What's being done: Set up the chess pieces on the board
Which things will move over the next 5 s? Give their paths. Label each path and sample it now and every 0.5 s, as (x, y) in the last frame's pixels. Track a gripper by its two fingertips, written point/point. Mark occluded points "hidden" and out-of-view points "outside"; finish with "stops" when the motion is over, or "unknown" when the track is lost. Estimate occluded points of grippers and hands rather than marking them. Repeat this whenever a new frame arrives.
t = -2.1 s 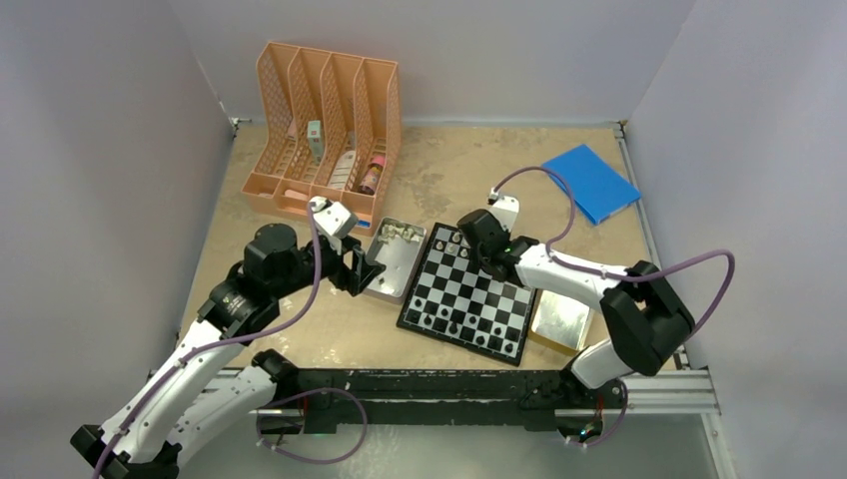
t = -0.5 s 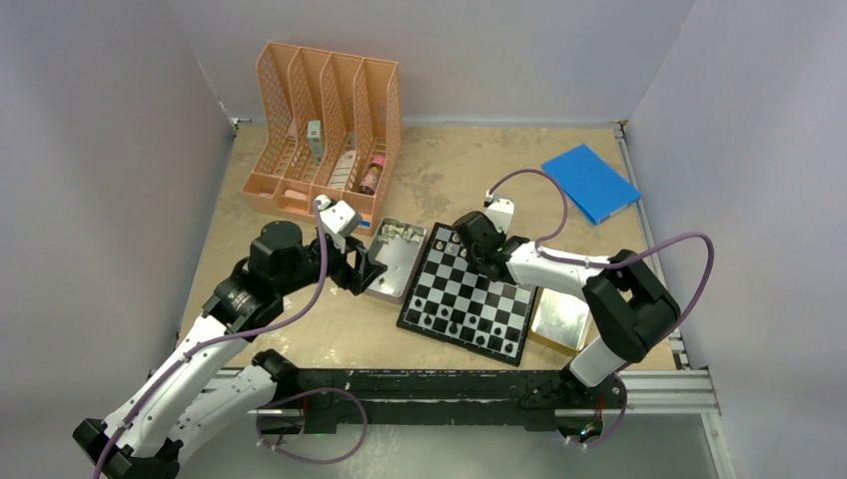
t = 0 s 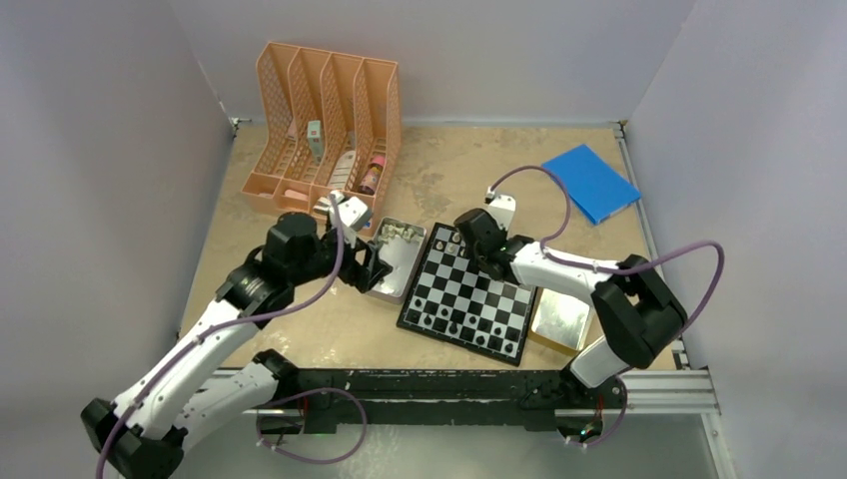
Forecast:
robot's left gripper: (368, 245)/(391, 266) (377, 238)/(395, 247) (370, 254)/(386, 263) (378, 248)/(391, 258) (380, 256)/(392, 269) (376, 271)/(388, 282) (381, 276)/(388, 282) (385, 269)/(392, 274) (390, 258)/(397, 263) (400, 229)/(407, 235) (419, 233)/(420, 245)
robot's right gripper: (473, 245)/(484, 248) (467, 207)/(494, 212) (471, 214)/(496, 213) (472, 218)/(497, 217) (480, 212)/(507, 212) (495, 207)/(523, 208) (497, 206)/(525, 207) (494, 207)/(522, 208) (490, 208)/(517, 208) (469, 220)/(493, 218) (441, 218)/(455, 216)

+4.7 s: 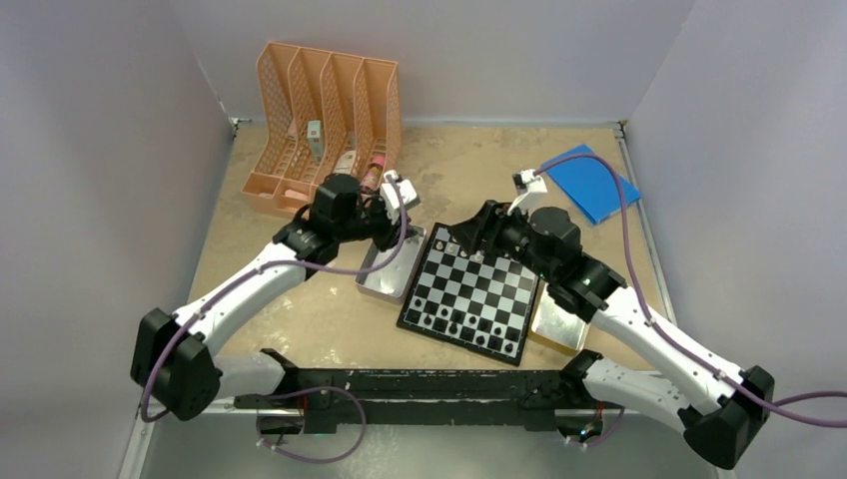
robot's left gripper: (412, 222)/(416, 231) (422, 232)/(423, 244) (422, 231)/(423, 243) (422, 230)/(422, 241) (420, 230)/(421, 242) (421, 229)/(421, 241) (421, 229)/(421, 241) (421, 229)/(421, 241) (413, 229)/(419, 260) (390, 239)/(407, 262) (376, 238)/(396, 261)
robot's right gripper: (450, 228)/(470, 226) (429, 221)/(439, 219) (418, 229)/(424, 228) (415, 231)/(421, 229) (414, 231)/(419, 230) (415, 234)/(421, 232) (413, 232)/(418, 230) (420, 231)/(420, 231) (464, 217)/(464, 217) (489, 240)/(489, 240) (488, 260)/(489, 260)

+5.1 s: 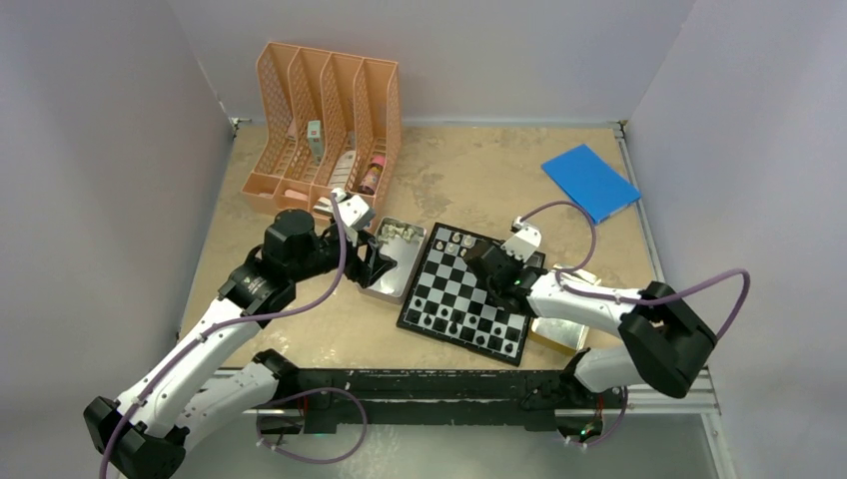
robot's left gripper: (376, 238)/(396, 261) (376, 238)/(396, 261) (376, 238)/(396, 261) (377, 239)/(397, 262) (377, 239)/(397, 262) (377, 239)/(397, 262) (378, 240)/(397, 263) (378, 241)/(397, 264) (374, 242)/(397, 265) (383, 233)/(398, 244) (388, 223)/(399, 228)
robot's right gripper: (490, 264)/(491, 264) (494, 263)/(494, 263) (492, 257)/(493, 257) (492, 255)/(495, 257) (491, 254)/(495, 256) (491, 254)/(494, 255) (491, 253)/(493, 254) (491, 253)/(494, 254) (488, 241)/(496, 245) (490, 214)/(518, 225) (498, 214)/(526, 219)

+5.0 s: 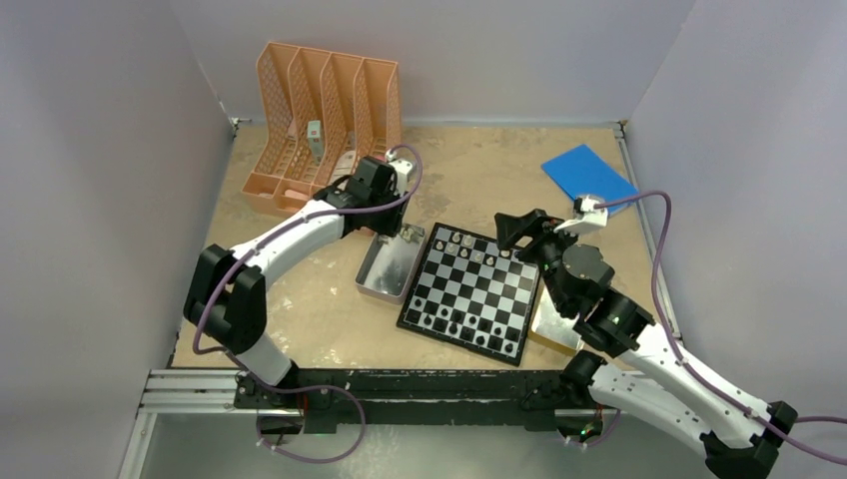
white chess piece: (386, 237) (386, 237) (386, 237) (386, 237) (386, 237) (390, 236) (411, 233) (432, 230) (442, 231) stops
robot's left gripper: (388, 223)/(399, 228) (389, 223)/(398, 227) (389, 220)/(396, 222) (389, 222)/(396, 224) (389, 226)/(397, 229) (391, 230)/(396, 232) (399, 213)/(403, 215) (437, 206)/(441, 208) (445, 223)/(449, 225) (443, 229)/(448, 231) (442, 228)/(450, 233)
robot's right gripper: (498, 214)/(526, 219) (507, 219)/(533, 222) (514, 220)/(539, 223) stops

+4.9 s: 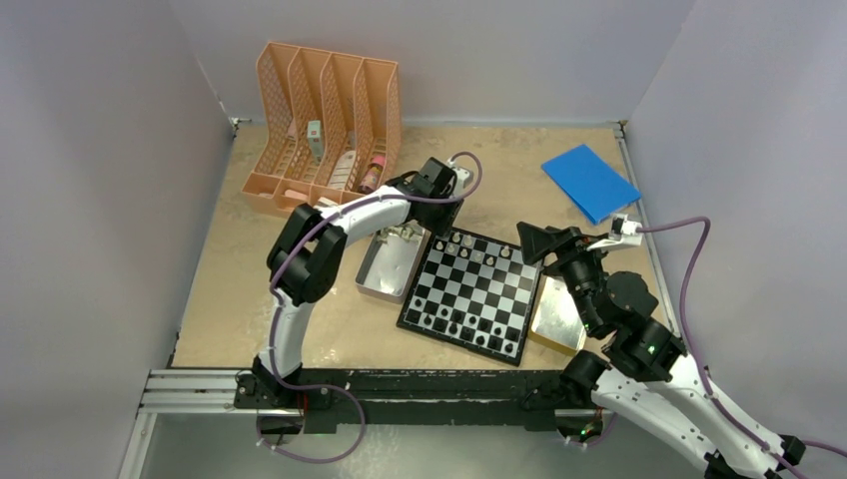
robot's left gripper: (441, 229)/(449, 234) (443, 222)/(456, 229) (396, 187)/(420, 193) (346, 218)/(374, 231) (329, 237)/(358, 252) stops
robot's right gripper: (519, 222)/(544, 225) (513, 223)/(538, 226) (480, 225)/(505, 225) (421, 217)/(434, 217) (387, 224)/(394, 223) (397, 225)/(403, 225) (401, 228)/(406, 227) (403, 227)/(407, 227) (404, 227)/(405, 227) (404, 224)/(405, 224) (425, 220)/(426, 220)

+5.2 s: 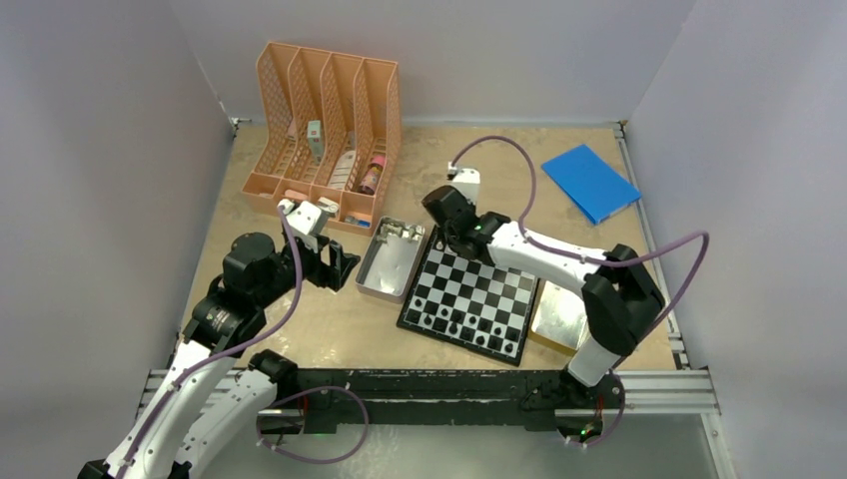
robot's right gripper: (450, 224)/(451, 224) (497, 235)/(498, 236) (504, 255)/(505, 255) (504, 257)/(505, 258) (504, 258)/(506, 258) (503, 259)/(509, 261) (500, 239)/(506, 242) (450, 202)/(457, 203) (401, 222)/(408, 221) (399, 226)/(406, 225) (400, 230)/(407, 229)

